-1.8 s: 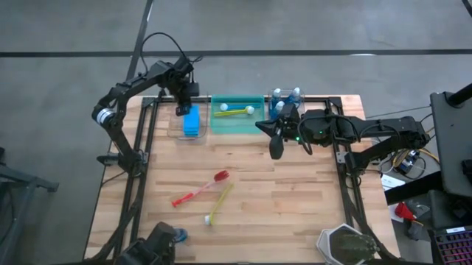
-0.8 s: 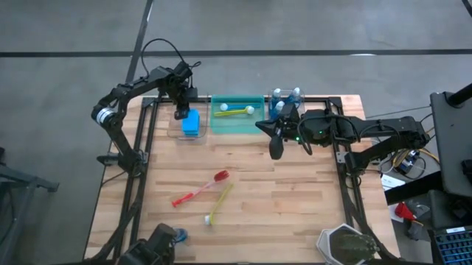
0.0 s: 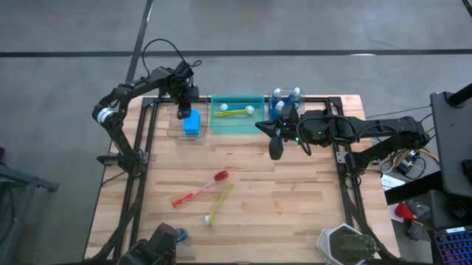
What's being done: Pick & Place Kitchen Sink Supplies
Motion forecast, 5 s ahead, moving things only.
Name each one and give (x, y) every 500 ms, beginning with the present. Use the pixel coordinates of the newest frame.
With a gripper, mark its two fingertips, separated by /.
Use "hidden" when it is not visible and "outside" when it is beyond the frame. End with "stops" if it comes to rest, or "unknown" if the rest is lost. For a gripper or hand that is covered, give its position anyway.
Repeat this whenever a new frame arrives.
blue dish soap bottle: (176, 235) (176, 235) (176, 235) (176, 235) (176, 235) (176, 235) (176, 235) (176, 235) (177, 234) (178, 230) (186, 211)
robot's left gripper: (191, 107)/(192, 110) (189, 106)/(190, 109) (183, 112)/(186, 119) (171, 152)/(169, 162) (154, 196)/(150, 209) (156, 219)/(155, 234) (166, 234)/(166, 247) (172, 232)/(173, 247) (175, 232)/(176, 242) (177, 230)/(178, 237) (184, 209)/(185, 214)
robot's right gripper: (256, 125)/(256, 125) (256, 125)/(256, 125) (255, 124)/(255, 124) (255, 124)/(255, 124) (255, 125)/(255, 125) (254, 126)/(254, 126) (253, 129)/(253, 128) (253, 129)/(253, 129) (253, 128)/(253, 128) (252, 129)/(253, 129) (251, 144)/(251, 141)

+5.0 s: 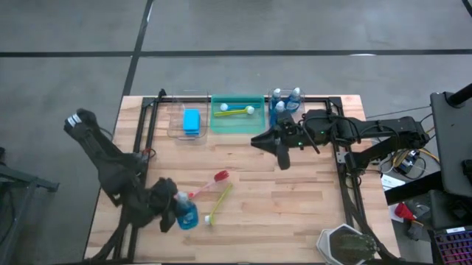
blue dish soap bottle: (186, 211) (204, 199) (212, 193) (216, 191) (217, 190) (218, 189) (221, 188) (221, 189) (222, 190) (226, 185) (243, 153)
robot's left gripper: (184, 209)/(185, 214) (202, 193)/(202, 197) (211, 183)/(212, 187) (213, 184)/(213, 188) (214, 183)/(214, 187) (215, 181)/(215, 185) (217, 181)/(217, 184) (218, 182)/(218, 186) (218, 181)/(218, 185) (214, 173)/(214, 180) (203, 153)/(200, 160)
robot's right gripper: (251, 144)/(251, 141) (239, 164)/(238, 156) (220, 172)/(220, 165) (216, 174)/(215, 168) (213, 175)/(212, 169) (212, 173)/(212, 167) (212, 171)/(212, 166) (212, 170)/(212, 167) (213, 171)/(212, 168) (213, 172)/(213, 169) (230, 144)/(233, 140)

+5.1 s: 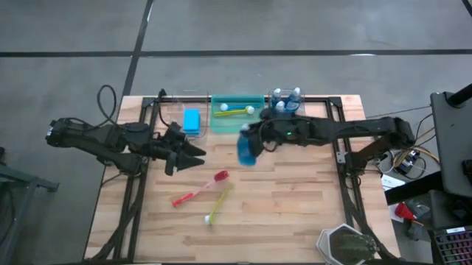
blue dish soap bottle: (246, 146) (265, 138) (283, 130) (298, 123) stops
robot's left gripper: (202, 150)/(199, 158) (200, 139)/(197, 147) (199, 134)/(197, 143) (199, 134)/(197, 143) (199, 134)/(197, 144) (199, 135)/(198, 144) (199, 141)/(200, 151) (198, 162)/(202, 173) (205, 175)/(208, 185) (209, 182)/(212, 191) (214, 184)/(214, 185)
robot's right gripper: (238, 134)/(241, 130) (280, 97)/(286, 95) (296, 102)/(302, 102) (299, 108)/(305, 108) (298, 108)/(305, 108) (293, 110)/(301, 110) (284, 103)/(294, 101) (275, 91)/(286, 87) (273, 93)/(284, 87) stops

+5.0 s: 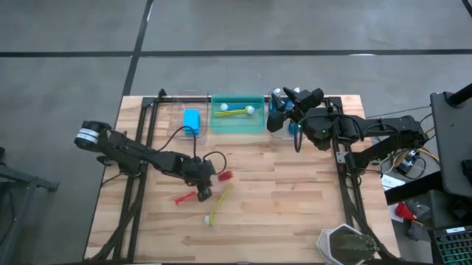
red dish brush: (205, 187) (226, 188) (230, 188) (230, 188) (230, 185) (231, 168) (231, 134) (233, 109) (238, 114) (237, 119) (236, 122)
robot's left gripper: (214, 184)/(214, 185) (228, 166)/(228, 166) (236, 164)/(238, 167) (234, 182)/(237, 190) (234, 184)/(235, 186) (236, 173)/(237, 174) (235, 132)/(235, 133) (234, 102)/(234, 104) (241, 111)/(241, 113) (240, 115)/(240, 117) (240, 120)/(239, 122)
robot's right gripper: (272, 95)/(283, 89) (267, 105)/(276, 98) (272, 116)/(279, 108) (274, 116)/(280, 109) (274, 116)/(279, 110) (275, 116)/(279, 111) (275, 118)/(279, 114) (276, 117)/(278, 114) (278, 114)/(280, 111) stops

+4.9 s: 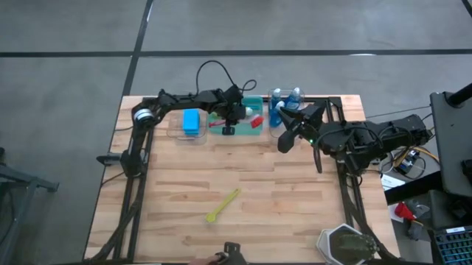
yellow dish brush: (222, 207) (222, 207) (222, 207) (222, 207) (222, 207) (222, 207) (221, 206) (221, 205) (223, 181) (226, 157) (230, 135)
robot's left gripper: (240, 119)/(240, 121) (239, 122)/(238, 124) (238, 120)/(238, 126) (238, 104)/(240, 114) (238, 125)/(241, 135) (226, 179)/(230, 189) (220, 201)/(224, 209) (218, 203)/(223, 212) (219, 203)/(219, 204) (221, 172)/(222, 174) (225, 121)/(226, 123)
robot's right gripper: (277, 111)/(280, 109) (278, 111)/(280, 109) (278, 110)/(280, 108) (278, 109)/(280, 107) (277, 110)/(280, 108) (274, 117)/(276, 115) (273, 124)/(275, 121) stops

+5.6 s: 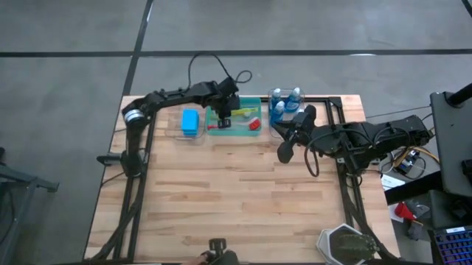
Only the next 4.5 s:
yellow dish brush: (236, 113) (234, 117) (232, 121) stops
robot's left gripper: (231, 109)/(231, 111) (229, 118)/(229, 120) (229, 113)/(230, 120) (224, 104)/(227, 108) (218, 106)/(218, 106) (189, 122)/(189, 122) (179, 132)/(179, 133) (179, 136)/(179, 136) (184, 141)/(184, 141) (185, 143)/(185, 143)
robot's right gripper: (272, 125)/(273, 123) (273, 122)/(274, 121) (273, 123)/(274, 121) (271, 125)/(272, 124) (260, 128)/(260, 128) (281, 127)/(281, 127) (297, 139)/(297, 139) (299, 143)/(299, 143) (303, 147)/(303, 147) (295, 155)/(295, 155)

